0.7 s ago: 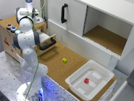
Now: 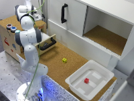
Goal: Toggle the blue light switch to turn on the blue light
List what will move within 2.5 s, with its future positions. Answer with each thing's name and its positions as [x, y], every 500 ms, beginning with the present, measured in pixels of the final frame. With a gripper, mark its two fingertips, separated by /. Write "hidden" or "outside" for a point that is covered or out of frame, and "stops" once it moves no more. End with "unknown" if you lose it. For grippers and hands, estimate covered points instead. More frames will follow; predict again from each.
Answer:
gripper: [33, 21]/[27, 23] [34, 21]/[27, 22] [33, 21]/[26, 23] [27, 18]/[20, 21] [20, 18]/[14, 21] [16, 20]/[10, 23]

